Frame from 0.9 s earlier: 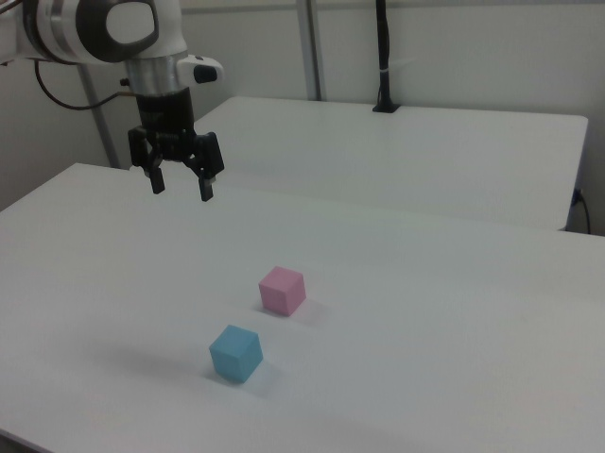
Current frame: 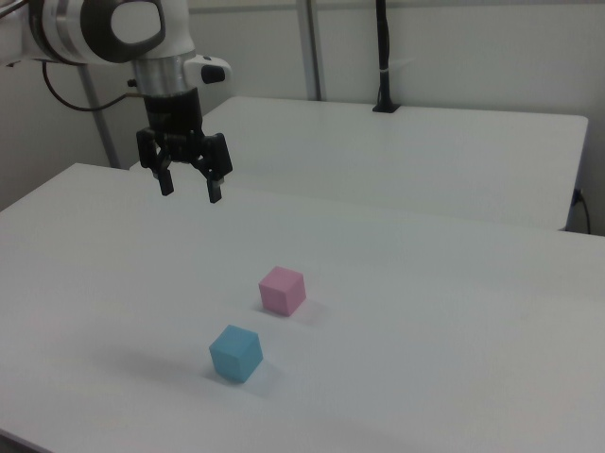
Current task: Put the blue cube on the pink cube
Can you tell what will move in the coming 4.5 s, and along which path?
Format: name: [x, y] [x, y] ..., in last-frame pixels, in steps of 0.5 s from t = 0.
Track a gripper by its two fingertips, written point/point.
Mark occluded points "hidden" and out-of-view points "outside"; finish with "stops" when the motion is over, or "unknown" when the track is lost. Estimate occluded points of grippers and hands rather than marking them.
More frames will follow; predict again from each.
blue cube: [236, 354] [236, 354] [236, 354] [236, 354] [246, 320] [259, 285] [269, 272] [277, 262] stops
gripper: [214, 201]/[170, 194] [231, 246]/[188, 239] [258, 315]/[216, 311] [259, 348]/[217, 345] [259, 350]/[230, 349] [282, 266]/[253, 260] [298, 267]/[271, 263] [291, 267]/[265, 263] [298, 270]/[259, 264] [259, 204]/[218, 197]

